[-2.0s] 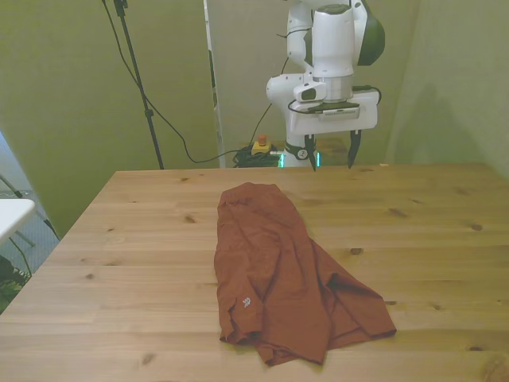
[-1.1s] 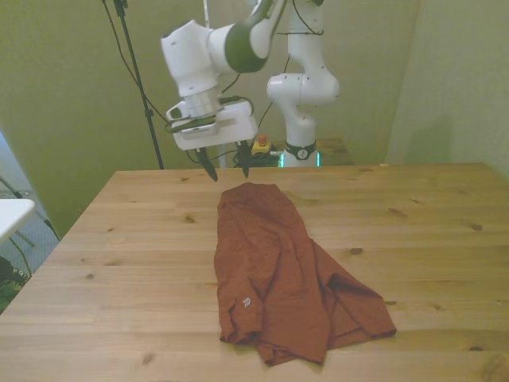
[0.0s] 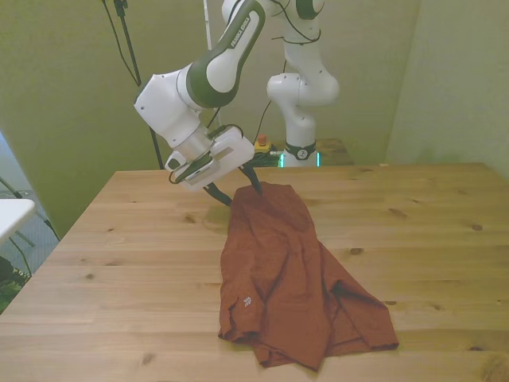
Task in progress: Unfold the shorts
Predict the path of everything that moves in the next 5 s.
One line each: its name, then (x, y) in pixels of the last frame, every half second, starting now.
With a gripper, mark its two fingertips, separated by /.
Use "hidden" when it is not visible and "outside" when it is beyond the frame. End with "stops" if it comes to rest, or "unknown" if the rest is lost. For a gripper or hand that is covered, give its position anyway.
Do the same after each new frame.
rust-red shorts: (292, 286) (293, 286) (293, 286) (293, 286) (294, 286) (295, 287) (295, 287) (297, 285) (301, 282) (305, 279) (311, 279)
gripper: (234, 203)/(258, 191) (236, 199)/(261, 186) (236, 197)/(260, 183) (241, 199)/(264, 184) (242, 199)/(263, 186) (246, 197)/(258, 189) (249, 191)/(251, 191) (275, 173)/(275, 173) (309, 165)/(309, 165) (347, 170)/(347, 170) (373, 175)/(373, 175)

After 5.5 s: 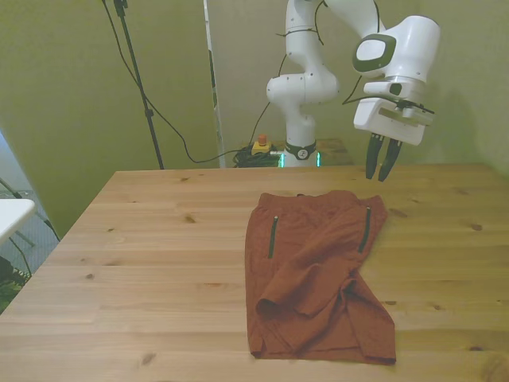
rust-red shorts: (317, 279) (317, 279) (317, 279) (317, 279) (317, 279) (317, 279) (317, 279) (321, 279) (345, 291) (360, 301) (370, 309)
gripper: (371, 174)/(380, 176) (281, 205)/(313, 209) (253, 252)/(291, 261) (271, 287)/(308, 297) (275, 287)/(306, 294) (281, 289)/(298, 293) (304, 279)/(306, 280) (387, 267)/(387, 267) (447, 305)/(447, 305) (500, 310)/(500, 310) (504, 309)/outside

